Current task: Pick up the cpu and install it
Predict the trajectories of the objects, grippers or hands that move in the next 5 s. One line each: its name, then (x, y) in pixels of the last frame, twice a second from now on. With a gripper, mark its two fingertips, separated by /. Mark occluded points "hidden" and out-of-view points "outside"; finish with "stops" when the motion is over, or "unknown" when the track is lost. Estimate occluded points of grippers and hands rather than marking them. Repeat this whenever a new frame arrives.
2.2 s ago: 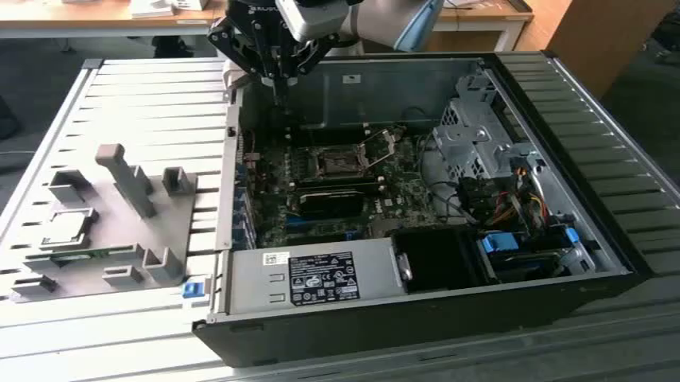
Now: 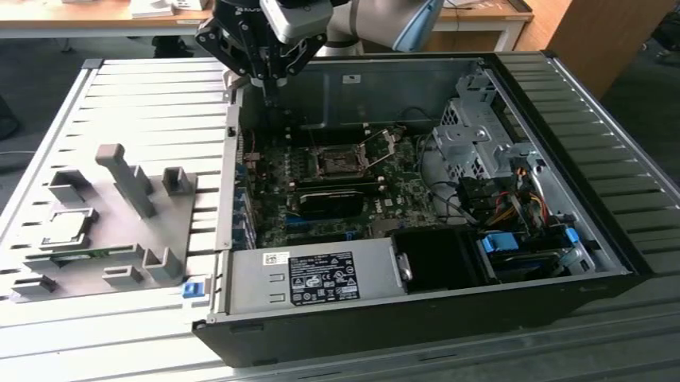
gripper: (274, 113)/(273, 113) (271, 114)/(270, 114) (268, 114)/(268, 114) (266, 115)/(265, 115) (264, 115)/(263, 115) (262, 116)/(262, 116) (260, 116)/(259, 116) (257, 117)/(257, 117) (255, 117)/(255, 117) stops

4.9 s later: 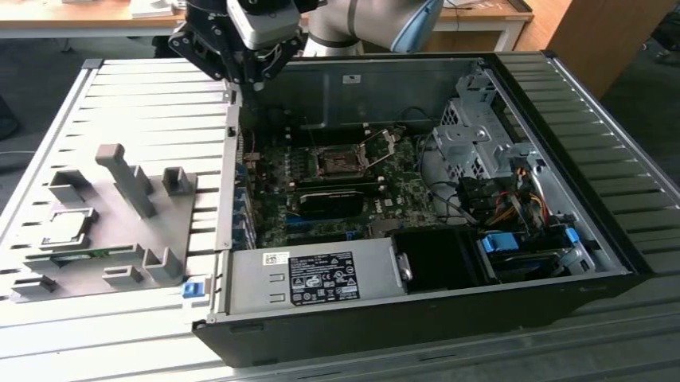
gripper: (252, 118)/(251, 118) (249, 118)/(249, 118) (247, 119)/(246, 119) (244, 120)/(243, 120) (241, 120)/(240, 120) (238, 121)/(237, 121) (234, 121)/(234, 121) (230, 122)/(229, 122) (225, 123)/(225, 123) (221, 124)/(221, 124) (217, 124)/(216, 125)

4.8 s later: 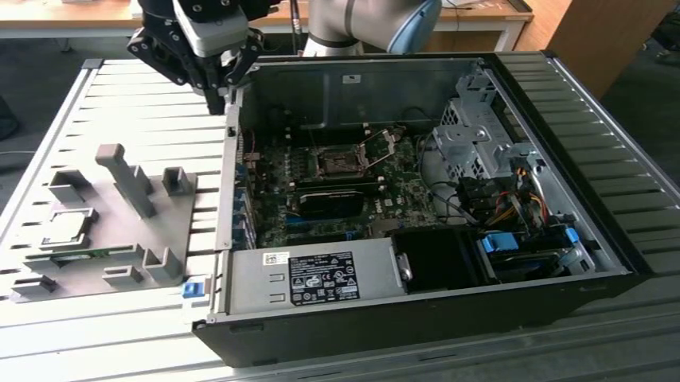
gripper: (219, 124)/(218, 124) (214, 125)/(213, 125) (209, 126)/(208, 126) (202, 127)/(202, 127) (197, 128)/(196, 128) (192, 129)/(191, 129) (187, 130)/(186, 130) (182, 131)/(182, 131) (177, 132)/(177, 132) (172, 133)/(172, 133) (167, 133)/(167, 134)

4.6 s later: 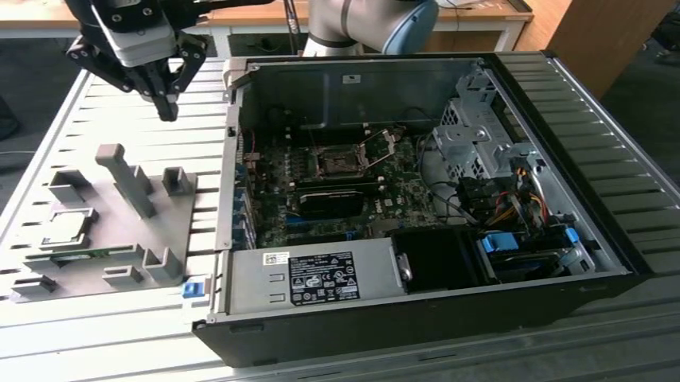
gripper: (171, 133)/(171, 133) (166, 134)/(166, 134) (162, 135)/(161, 135) (157, 135)/(157, 135) (152, 136)/(151, 136) (147, 137)/(146, 137) (140, 138)/(140, 138) (134, 139)/(133, 139) (127, 140)/(127, 140) (120, 141)/(120, 141) (113, 143)/(113, 143)

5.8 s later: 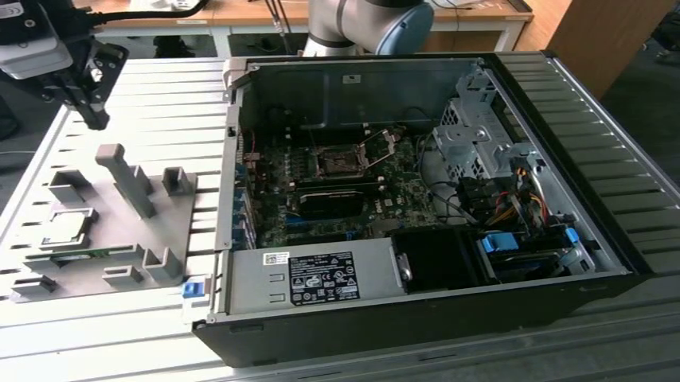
gripper: (102, 144)/(102, 144) (95, 145)/(94, 145) (86, 147)/(86, 147) (77, 148)/(76, 148) (70, 149)/(69, 149) (64, 150)/(64, 150) (58, 151)/(58, 151) (52, 152)/(52, 152) (45, 154)/(44, 154) (37, 155)/(37, 155) (26, 157)/(26, 157)

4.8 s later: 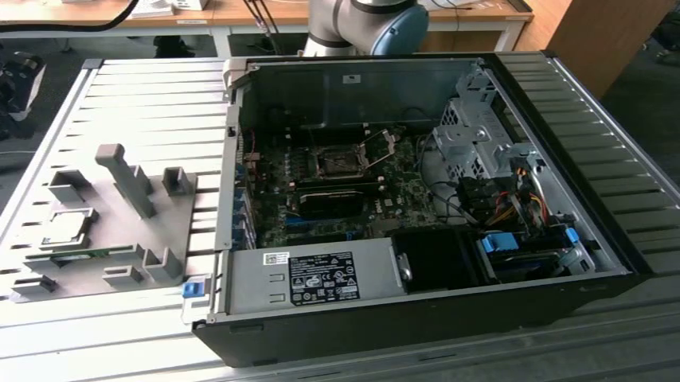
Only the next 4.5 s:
gripper: (30, 156)/(30, 156) (20, 158)/(20, 158) (11, 160)/(10, 160) (1, 162)/(1, 162) outside outside outside outside stops

